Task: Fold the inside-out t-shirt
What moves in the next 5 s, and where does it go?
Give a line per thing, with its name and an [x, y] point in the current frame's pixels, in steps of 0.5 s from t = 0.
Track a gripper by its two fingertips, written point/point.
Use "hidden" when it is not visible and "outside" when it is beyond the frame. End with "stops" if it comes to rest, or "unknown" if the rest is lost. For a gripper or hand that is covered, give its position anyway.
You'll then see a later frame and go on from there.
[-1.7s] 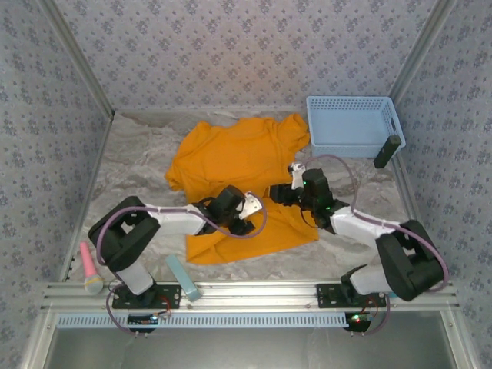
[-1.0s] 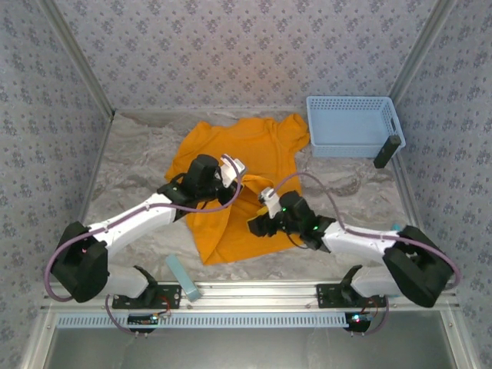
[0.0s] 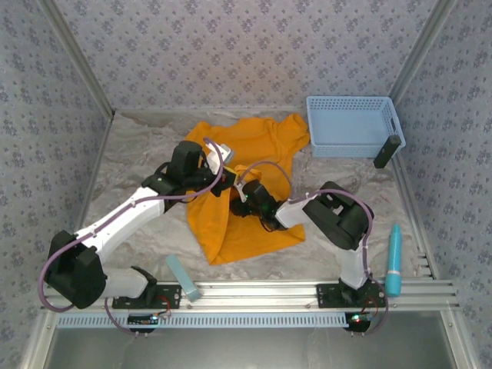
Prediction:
orange t-shirt: [242, 186] [247, 194] [251, 201] [253, 204] [247, 192] [236, 172] [244, 201] [244, 201] [241, 207] [240, 211] [244, 213]
robot's left gripper: [236, 175]/[237, 175] [206, 151]/[206, 152] [196, 180]/[205, 178] [219, 179]/[233, 183] [240, 190]/[246, 194] [191, 150]/[193, 150] [205, 174]/[216, 175] [202, 181]/[215, 183] [197, 170]/[201, 170] [198, 177]/[207, 177] [212, 195]/[221, 195]
robot's right gripper: [232, 201]/[243, 194] [249, 186]/[249, 185] [266, 196]/[266, 195] [267, 218]/[274, 206] [263, 208]/[263, 208] [277, 202]/[278, 201] [262, 210]/[269, 199] [239, 205]/[239, 204] [251, 208]/[251, 208] [249, 223]/[254, 213] [239, 213]/[240, 211]

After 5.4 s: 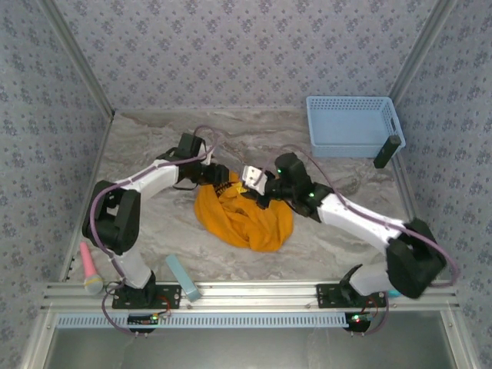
orange t-shirt: [244, 213] [244, 218] [248, 220] [245, 214] [243, 207] stops
robot's left gripper: [218, 180]/[228, 178] [212, 186]/[221, 183] [228, 197]/[239, 197] [229, 203]/[242, 202] [229, 199]/[242, 198] [217, 175]/[230, 174] [220, 208]/[233, 209] [221, 201]/[234, 203] [222, 201]/[235, 204] [221, 198]/[234, 202] [222, 194]/[235, 204]
robot's right gripper: [238, 189]/[238, 189] [257, 236]/[258, 228] [253, 218]/[255, 209] [258, 220]/[262, 210] [250, 192]/[250, 191] [253, 187]/[253, 186] [272, 220]/[282, 211] [260, 230]/[269, 221] [276, 225]/[290, 222] [275, 229]/[285, 233] [279, 203]/[279, 203]

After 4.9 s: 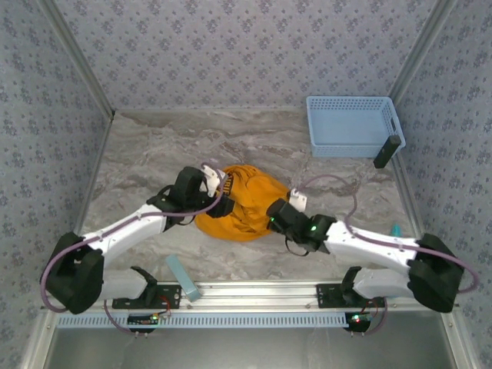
orange t-shirt: [241, 204] [242, 205] [242, 205] [242, 205] [242, 205] [242, 205] [249, 141] [254, 133] [255, 160] [258, 128] [263, 113]
robot's left gripper: [220, 195]/[233, 202] [235, 180]/[248, 191] [244, 184]/[257, 196] [242, 188]/[254, 200] [232, 175]/[247, 184] [226, 178]/[230, 179] [213, 93]/[214, 93] [202, 104]/[203, 104] [202, 67]/[203, 67] [208, 58]/[209, 58] [209, 89]/[209, 89]
robot's right gripper: [277, 217]/[277, 217] [285, 189]/[285, 189] [284, 191]/[284, 191] [283, 191]/[284, 191] [282, 191]/[282, 191] [287, 188]/[287, 188] [294, 104]/[294, 104] [315, 99]/[315, 99] [316, 70]/[316, 70] [301, 59]/[301, 60] [333, 72]/[333, 72]

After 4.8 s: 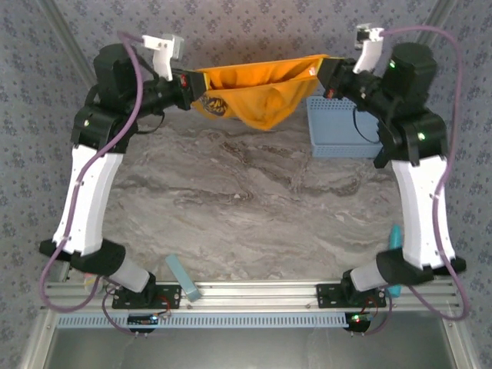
orange t-shirt: [261, 89] [265, 148] [258, 161] [248, 161] [241, 162] [241, 162] [241, 162] [245, 174] [246, 175] [246, 176] [248, 191]
robot's left gripper: [206, 76]/[207, 76] [204, 84]/[205, 84] [196, 58]/[197, 58] [194, 92]/[195, 92] [200, 227]/[212, 226] [217, 190]/[230, 189] [229, 202]/[234, 202] [232, 228]/[233, 228] [227, 214]/[237, 216] [229, 196]/[241, 196] [239, 195]/[247, 196]
robot's right gripper: [320, 61]/[321, 61] [330, 74]/[330, 74] [295, 47]/[295, 48] [300, 80]/[300, 80] [297, 234]/[308, 234] [258, 184]/[270, 181] [260, 199]/[266, 198] [290, 203]/[290, 203] [265, 193]/[277, 189] [258, 188]/[259, 187] [270, 188]/[271, 188]

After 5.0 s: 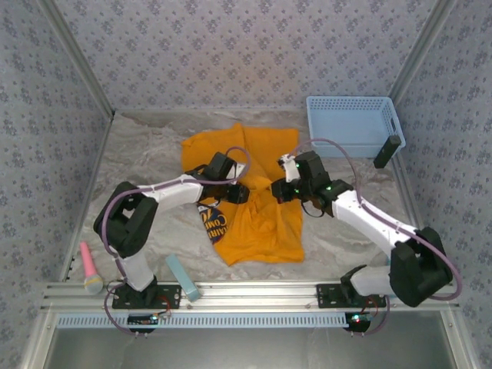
robot's left gripper: [240, 195]/[246, 196] [243, 206]/[243, 207] [242, 205]/[243, 205] [238, 203]/[238, 203] [224, 204]/[225, 204] [219, 200]/[225, 199] [231, 208]/[238, 210] [245, 210]/[245, 210] [245, 220]/[245, 220] [250, 224]/[250, 225] [249, 226]/[249, 226]
robot's right gripper: [271, 188]/[272, 188] [280, 193]/[287, 192] [257, 200]/[265, 196] [244, 202]/[255, 195] [248, 196]/[248, 196] [262, 228]/[264, 226] [254, 216]/[261, 209] [256, 210]/[256, 210] [273, 215]/[277, 212] [265, 215]/[270, 206] [257, 220]/[261, 210]

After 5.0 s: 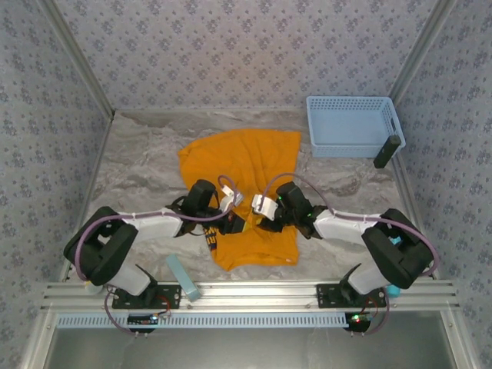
robot's left gripper: [249, 226]/[249, 226] [220, 218]/[225, 217] [233, 217]/[240, 220] [236, 229]/[241, 232] [240, 220]/[240, 220] [231, 221]/[237, 220] [232, 229]/[240, 228] [231, 231]/[233, 231] [230, 223]/[239, 230] [235, 220]/[241, 233] [239, 215]/[243, 230]
robot's right gripper: [257, 220]/[261, 210] [257, 236]/[257, 235] [260, 239]/[257, 230] [256, 230]/[255, 221] [252, 227]/[252, 227] [258, 255]/[257, 254] [256, 241]/[253, 229] [254, 222]/[254, 221] [255, 225]/[258, 214] [254, 226]/[266, 220] [265, 223]/[277, 221]

